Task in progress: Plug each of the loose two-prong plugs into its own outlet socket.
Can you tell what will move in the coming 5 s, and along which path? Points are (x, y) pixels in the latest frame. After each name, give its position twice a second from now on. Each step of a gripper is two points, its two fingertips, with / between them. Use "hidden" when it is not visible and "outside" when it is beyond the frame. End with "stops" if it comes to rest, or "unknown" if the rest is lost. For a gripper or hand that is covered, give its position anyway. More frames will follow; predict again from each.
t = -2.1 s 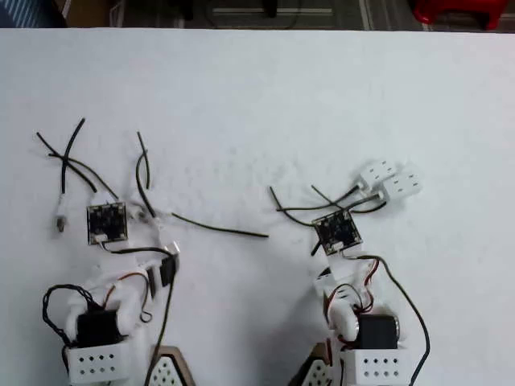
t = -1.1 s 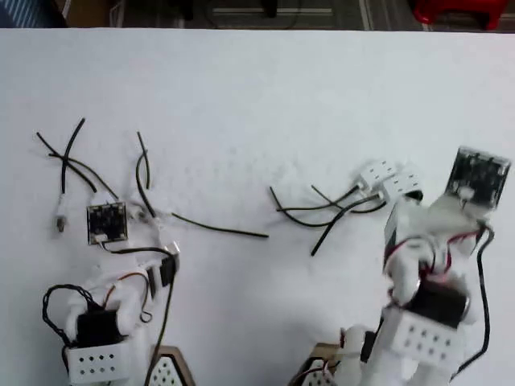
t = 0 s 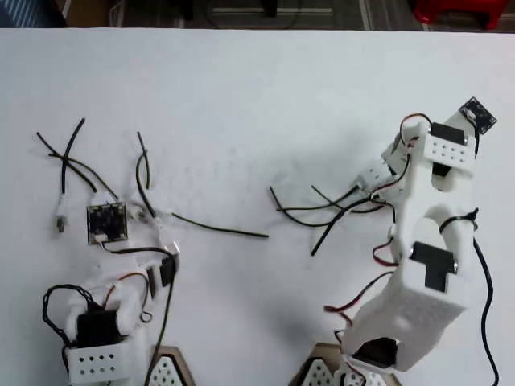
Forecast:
white outlet socket with black cord: (395, 188) (394, 186) (400, 177) (394, 173) (345, 171) (286, 169) (227, 167) (232, 166) stops
right gripper: (386, 174)/(405, 195) (387, 178)/(399, 193) (392, 167)/(407, 180) (386, 162)/(400, 175) (336, 162)/(353, 172) (276, 162)/(295, 169) (216, 162)/(238, 166) (230, 133)/(259, 138) (278, 64)/(310, 63) (317, 102)/(352, 93) (334, 182)/(365, 173)

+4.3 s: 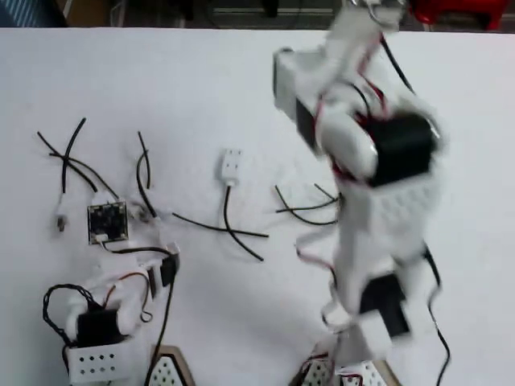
left gripper: (129, 235)/(135, 235) (129, 235)/(135, 235) (129, 233)/(135, 233) (90, 220)/(107, 218) (39, 203)/(71, 199) (43, 206)/(77, 201) (48, 208)/(82, 203) (52, 208)/(78, 206) (56, 209)/(73, 208) (47, 194)/(60, 192) (35, 169)/(47, 166)
right gripper: (303, 56)/(339, 48) (336, 170)/(371, 160) (331, 200)/(355, 193) (331, 217)/(346, 213) (333, 224)/(343, 221) stops

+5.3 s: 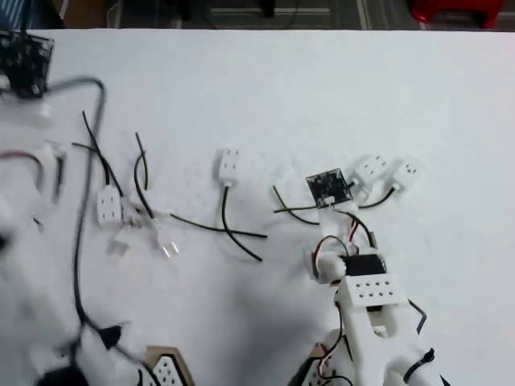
white two-prong plug with black cord: hidden (61, 171) (74, 202) (90, 241) (111, 256) (139, 222) (155, 185) (160, 174) (164, 162) (161, 162) (162, 158)
left gripper: (34, 154)/(47, 153) (47, 160)/(69, 156) (66, 188)/(87, 185) (86, 220)/(105, 221) (108, 235)/(125, 238) (129, 208)/(142, 207) (141, 175)/(149, 169) (146, 165)/(153, 159) (150, 154)/(156, 147) stops
right gripper: (333, 224)/(343, 221) (333, 224)/(343, 221) (333, 224)/(343, 221) (333, 224)/(343, 221) (333, 224)/(343, 221) (333, 224)/(343, 221) (322, 225)/(332, 221) (283, 214)/(293, 208) (227, 185)/(239, 176) (207, 163)/(222, 152) (202, 137)/(219, 127)

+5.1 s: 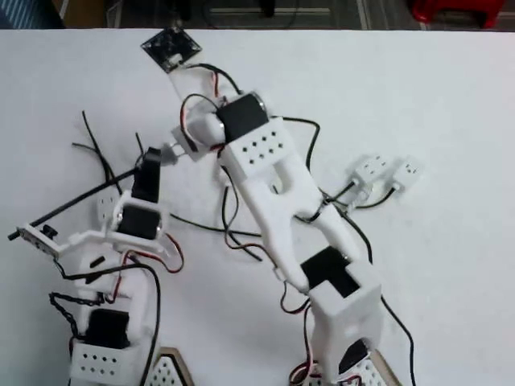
white two-prong plug with black cord: (162, 157) (163, 157) (163, 157) (159, 156) (150, 155) (155, 153) (159, 150) (153, 142) hidden hidden hidden
left gripper: (148, 154)/(154, 148) (148, 154)/(154, 148) (148, 154)/(154, 148) (146, 153)/(152, 146) (142, 151)/(148, 145) (144, 152)/(153, 147) (144, 150)/(156, 146) (138, 141)/(150, 139) (143, 138)/(156, 138) (151, 137)/(165, 139) (167, 141)/(180, 145)
right gripper: (202, 131)/(219, 121) (234, 119)/(252, 112) (196, 165)/(211, 153) (186, 153)/(201, 141) (183, 143)/(199, 131) (279, 148)/(295, 142) (354, 162)/(370, 161) (349, 213)/(362, 213) (346, 225)/(358, 224) (342, 227)/(354, 225) (341, 228)/(352, 226)

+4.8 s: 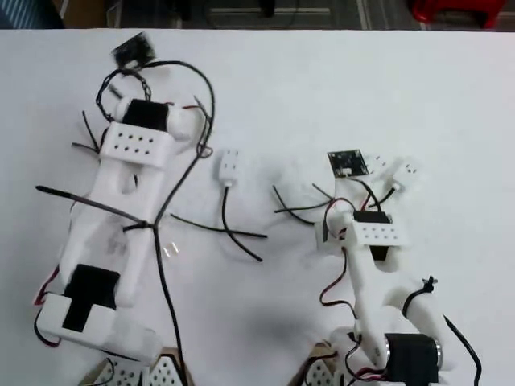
left gripper: (156, 137)/(170, 139) (183, 147)/(195, 153) (212, 143)/(222, 153) (205, 142)/(215, 152) (197, 136)/(208, 145) (189, 129)/(201, 138) (180, 123)/(194, 131) (159, 162)/(172, 164) (181, 204)/(193, 211) (183, 216)/(194, 224) (177, 219)/(188, 226)

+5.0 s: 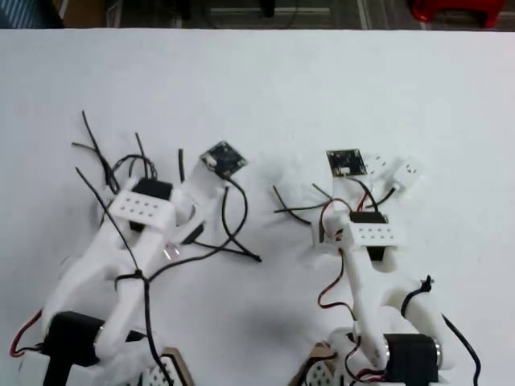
white two-prong plug with black cord: hidden hidden hidden hidden hidden hidden hidden (201, 228) (193, 222) stops
left gripper: (177, 219)/(188, 226) (177, 224)/(188, 232) (179, 227)/(188, 236) (192, 225)/(201, 234) (205, 224)/(214, 233) (210, 230)/(220, 239) (197, 230)/(206, 239) (189, 223)/(199, 230) (182, 219)/(195, 217) (182, 219)/(195, 210) (179, 219)/(206, 203)

